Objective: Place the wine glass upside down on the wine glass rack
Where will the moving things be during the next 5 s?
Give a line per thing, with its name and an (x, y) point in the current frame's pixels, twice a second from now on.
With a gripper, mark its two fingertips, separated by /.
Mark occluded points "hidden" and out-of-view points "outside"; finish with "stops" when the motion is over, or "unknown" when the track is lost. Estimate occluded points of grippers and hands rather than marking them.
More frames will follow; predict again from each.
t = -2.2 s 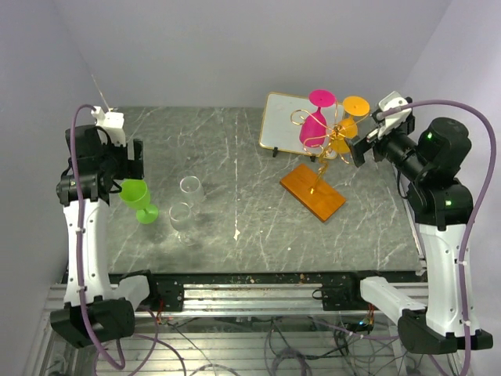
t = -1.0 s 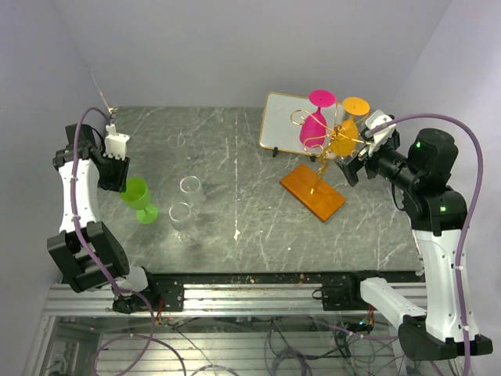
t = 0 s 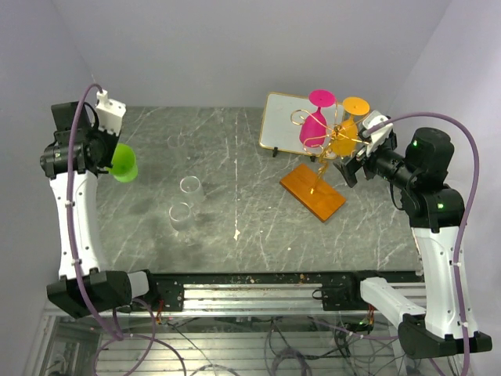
green plastic wine glass: (123, 163) (128, 115) (167, 115) (208, 116) (235, 117) (234, 118) (235, 120) (245, 116) (280, 96) (347, 77) (417, 80)
robot's left gripper: (108, 154)/(108, 154) (108, 109)/(108, 109) (161, 100)/(161, 100) (208, 107)/(208, 107) (214, 108)/(214, 108) (214, 109)/(214, 109) (214, 112)/(214, 112) (204, 109)/(217, 119) (180, 107)/(207, 127) (163, 120)/(193, 139) (157, 125)/(187, 144)
robot's right gripper: (334, 162)/(360, 136) (338, 152)/(366, 128) (324, 133)/(344, 116) (279, 126)/(293, 113) (265, 120)/(274, 115) (266, 117)/(271, 115) (268, 114)/(269, 114) (281, 106)/(282, 106) (317, 90)/(318, 90) (392, 78)/(394, 78) (470, 94)/(473, 94)

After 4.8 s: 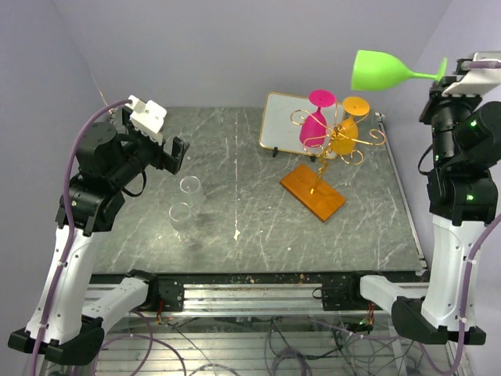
green plastic wine glass: (390, 71) (430, 96) (425, 127) (410, 141) (395, 138) (381, 141) (371, 146) (362, 151) (359, 157) (361, 161) (364, 163)
robot's right gripper: (437, 81)/(440, 81) (477, 109)/(479, 109) (456, 123)/(458, 122) (433, 128)/(434, 127) (419, 114)/(421, 113) (397, 117)/(398, 116) (381, 122)/(382, 121) (373, 124)/(373, 123) (370, 129)/(370, 128) (371, 134)/(372, 132) (377, 134)/(378, 133)

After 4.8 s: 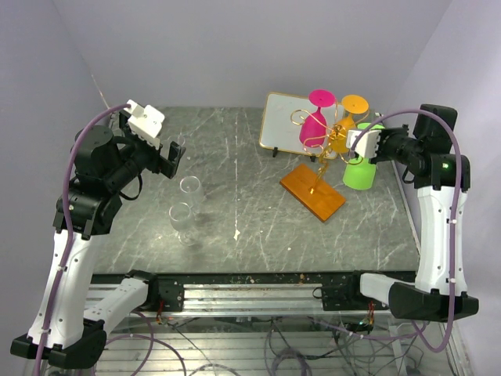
robot's left gripper: (155, 127)/(185, 147) (156, 127)/(185, 148) (156, 127)/(185, 148) (156, 127)/(185, 148) (156, 127)/(185, 148) (157, 127)/(185, 148) (156, 127)/(185, 148) (156, 127)/(185, 148) (157, 129)/(186, 150) (156, 129)/(185, 151) (137, 132)/(170, 148)
robot's right gripper: (374, 134)/(374, 132) (380, 135)/(381, 134) (385, 137)/(385, 135) (382, 136)/(383, 134) (377, 135)/(378, 133) (373, 137)/(374, 133) (370, 140)/(371, 133) (365, 141)/(367, 131) (360, 140)/(365, 127) (363, 121)/(374, 106) (359, 117)/(392, 93)

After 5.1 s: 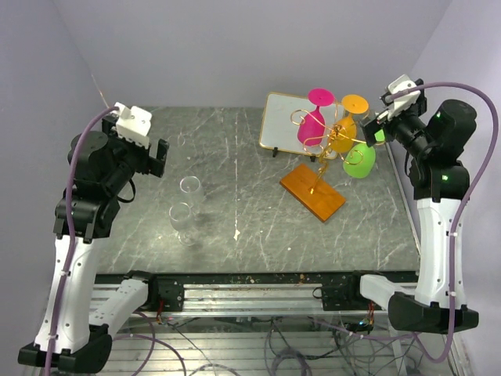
clear champagne flute: (180, 154) (180, 154) (180, 154) (180, 154) (180, 154) (179, 141) (177, 123) (183, 107) (205, 98) (215, 95) (217, 94)
robot's left gripper: (134, 132)/(166, 147) (132, 139)/(163, 147) (149, 132)/(173, 139) (161, 134)/(177, 139) (169, 139)/(175, 141) (172, 138)/(172, 138) (165, 121)/(165, 121) (165, 90)/(165, 90) (183, 86)/(183, 86) (189, 83)/(189, 83) (189, 80)/(189, 80)
robot's right gripper: (358, 118)/(391, 94) (341, 138)/(367, 110) (340, 134)/(365, 107) (340, 135)/(365, 107) (339, 136)/(364, 108) (340, 134)/(365, 107) (359, 127)/(393, 109) (350, 122)/(377, 104) (309, 116)/(329, 101) (268, 109)/(278, 103) (258, 109)/(266, 107)

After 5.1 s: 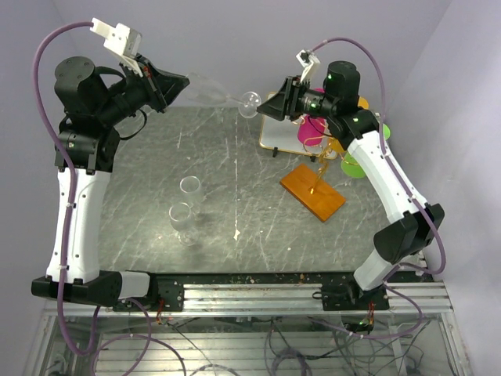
clear champagne flute: (218, 93) (219, 93) (221, 94) (244, 100) (265, 114) (272, 145) (280, 156) (288, 153) (287, 149) (285, 148) (284, 147)
robot's left gripper: (190, 80)/(190, 80) (191, 80)/(191, 80) (193, 83)/(193, 83) (176, 77)/(191, 86) (149, 75)/(181, 87) (147, 83)/(178, 93) (146, 84)/(177, 94) stops
robot's right gripper: (257, 109)/(264, 107) (254, 108)/(258, 107) (257, 104)/(258, 104) (286, 92)/(287, 92) (313, 91)/(314, 90) (306, 119)/(307, 118) (310, 127)/(311, 125) (318, 121)/(319, 120) (319, 116)/(319, 115) (313, 116)/(314, 114) (308, 117)/(309, 115)

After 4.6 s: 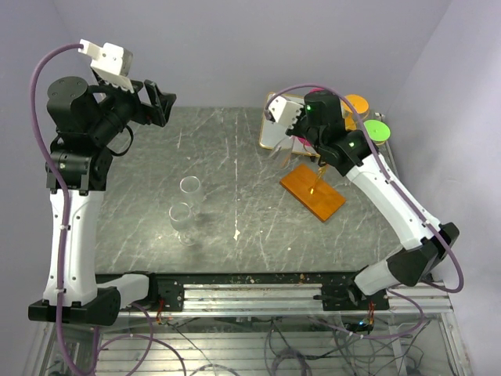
clear champagne flute: (284, 147) (284, 147) (283, 146) (280, 143) (279, 143) (281, 147) (283, 149) (287, 151) (293, 152) stops
robot's left gripper: (144, 83)/(175, 95) (143, 83)/(175, 95) (143, 84)/(175, 95) (144, 85)/(175, 97) (145, 85)/(176, 97) (147, 87)/(177, 99) (147, 87)/(177, 99) (147, 87)/(177, 100) (147, 88)/(177, 101) stops
robot's right gripper: (310, 117)/(311, 115) (308, 116)/(309, 114) (307, 115)/(308, 113) (301, 112)/(302, 110) (300, 111)/(301, 110) (301, 118)/(302, 116) (303, 121)/(303, 120) (303, 123)/(305, 120) (303, 126)/(305, 120) (302, 128)/(307, 114) (303, 127)/(308, 113)

